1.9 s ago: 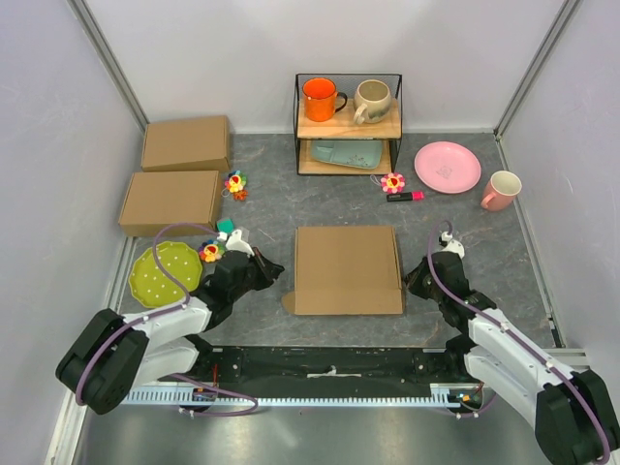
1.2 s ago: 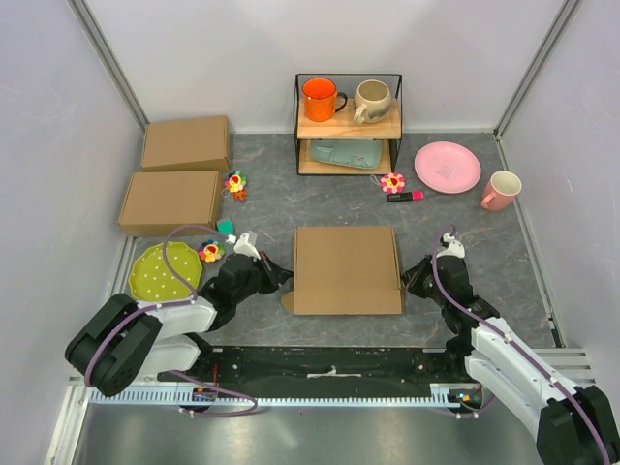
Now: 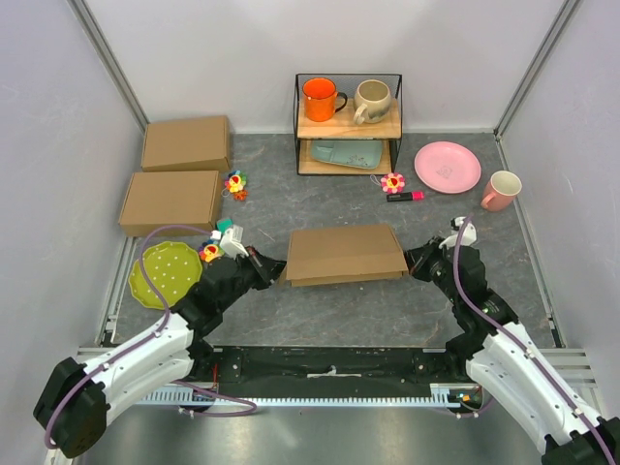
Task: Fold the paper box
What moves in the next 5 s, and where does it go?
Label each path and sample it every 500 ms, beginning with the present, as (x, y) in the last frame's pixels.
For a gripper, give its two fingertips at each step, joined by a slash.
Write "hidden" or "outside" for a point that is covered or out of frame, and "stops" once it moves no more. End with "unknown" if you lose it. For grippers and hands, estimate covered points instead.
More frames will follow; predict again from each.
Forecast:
brown paper box: (346, 255) (345, 250) (344, 250) (345, 251) (344, 257) (342, 258) (341, 246) (340, 254) (341, 264) (336, 261) (331, 254)
robot's left gripper: (287, 262)/(287, 262) (285, 252)/(285, 252) (284, 253)/(284, 253) (284, 255)/(284, 255) (284, 263)/(284, 263) (286, 276)/(287, 275) (282, 261)/(283, 260) (279, 259)/(280, 257) (276, 264)/(279, 261) (271, 265)/(277, 260) (267, 264)/(274, 257)
robot's right gripper: (401, 253)/(401, 253) (400, 251)/(401, 252) (400, 247)/(404, 249) (402, 241)/(408, 244) (401, 249)/(409, 253) (397, 244)/(406, 249) (393, 221)/(402, 228) (397, 237)/(409, 246) (396, 266)/(411, 277) (392, 260)/(409, 272) (387, 250)/(406, 261)

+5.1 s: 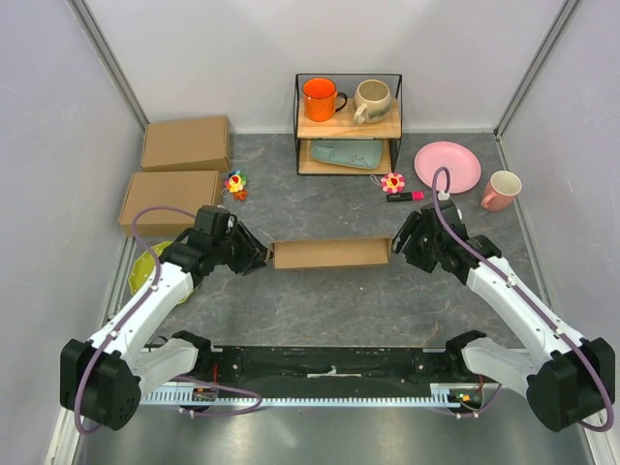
brown paper box: (331, 253) (331, 245) (334, 240) stops
robot's left gripper: (267, 263)/(274, 255) (267, 253)/(274, 245) (270, 243)/(277, 235) (257, 238)/(264, 230) (223, 203)/(231, 196) (238, 216)/(248, 218) (246, 215)/(254, 217) (248, 216)/(255, 218) (250, 216)/(257, 217) (252, 215)/(259, 216) (258, 216)/(265, 217)
robot's right gripper: (387, 248)/(406, 259) (386, 244)/(406, 256) (390, 235)/(409, 248) (407, 228)/(425, 242) (425, 187)/(446, 197) (404, 204)/(428, 204) (384, 229)/(403, 225) (392, 227)/(403, 225) (395, 227)/(399, 227) stops

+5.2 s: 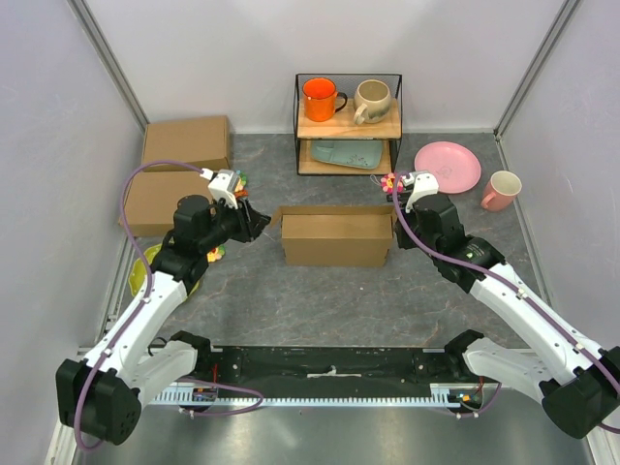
robot's left gripper: (262, 216)/(270, 217) (260, 212)/(272, 215) (265, 213)/(274, 218) (269, 218)/(275, 221) (274, 224)/(275, 224) (279, 218)/(279, 218) (284, 219)/(284, 219) (286, 220)/(286, 220) (284, 221)/(284, 221) stops

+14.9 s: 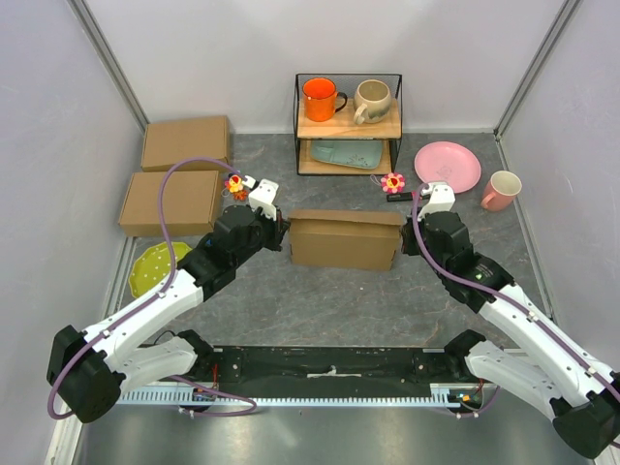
robot's right gripper: (403, 228)/(403, 228) (402, 229)/(402, 229) (401, 228)/(401, 228) (401, 228)/(401, 228) (401, 228)/(401, 228) (401, 228)/(401, 228) (402, 230)/(402, 230) (400, 229)/(407, 228) (404, 228)/(404, 228) (403, 230)/(403, 230) (407, 212)/(410, 212)

